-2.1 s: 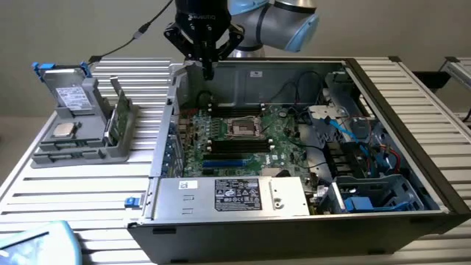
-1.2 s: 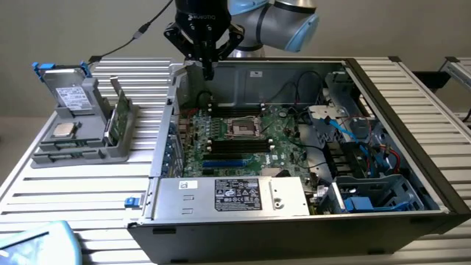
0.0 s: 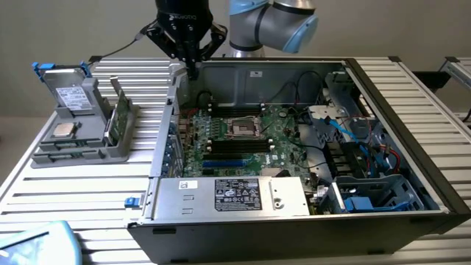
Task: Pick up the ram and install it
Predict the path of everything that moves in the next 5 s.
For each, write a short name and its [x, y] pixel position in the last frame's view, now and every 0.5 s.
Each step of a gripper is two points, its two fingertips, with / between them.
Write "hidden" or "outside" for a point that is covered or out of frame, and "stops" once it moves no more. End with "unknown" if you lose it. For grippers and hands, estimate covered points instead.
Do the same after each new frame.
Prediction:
gripper: [194, 77]/[194, 77] [181, 77]/[181, 77] [168, 77]/[168, 77] [155, 77]/[155, 77] [141, 77]/[141, 77] [128, 78]/[128, 77] [114, 78]/[114, 78] [101, 78]/[100, 78] [87, 79]/[87, 79] [76, 79]/[75, 79] [73, 81]/[72, 81]

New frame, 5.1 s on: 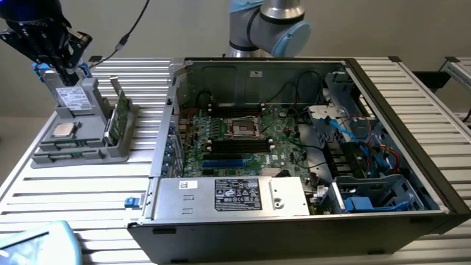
gripper: [72, 81]/[72, 81] [71, 83]/[71, 83] [68, 84]/[68, 84] [64, 86]/[64, 86] [60, 87]/[60, 87] [56, 89]/[56, 89] [51, 91]/[51, 91] [47, 94]/[47, 94] [43, 96]/[42, 96] stops

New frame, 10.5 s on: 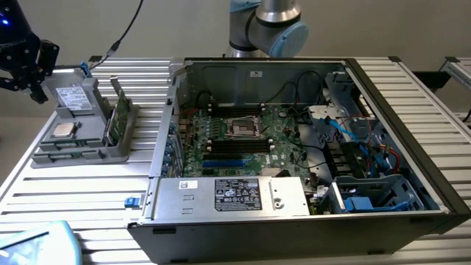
gripper: [40, 98]/[40, 99] [43, 99]/[43, 99] [46, 100]/[45, 100] [46, 101]/[46, 101] [47, 102]/[46, 102] [47, 104]/[47, 104] [48, 105]/[47, 106] [51, 103]/[46, 111] [51, 105]/[45, 114] [52, 108]/[46, 118] [53, 111]/[49, 121]

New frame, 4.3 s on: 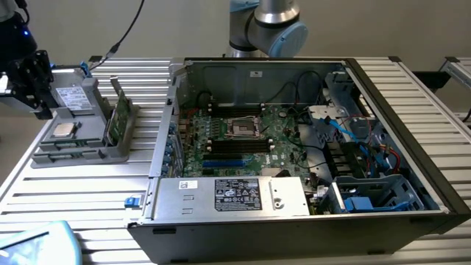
gripper: [51, 107]/[46, 116] [53, 110]/[48, 120] [55, 113]/[50, 123] [57, 117]/[52, 126] [58, 121]/[54, 130] [59, 125]/[55, 134] [61, 128]/[57, 138] [62, 131]/[58, 141] [64, 134]/[60, 144] [65, 136]/[62, 146] [66, 137]/[63, 146]

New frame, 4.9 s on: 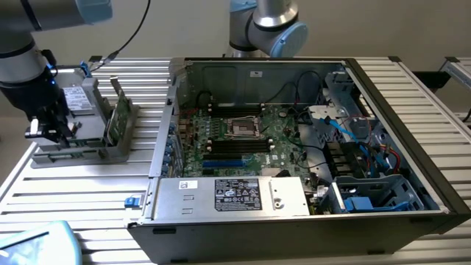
gripper: [66, 136]/[63, 146] [67, 139]/[64, 148] [68, 141]/[65, 151] [70, 144]/[67, 154] [71, 147]/[68, 156] [73, 149]/[70, 159] stops

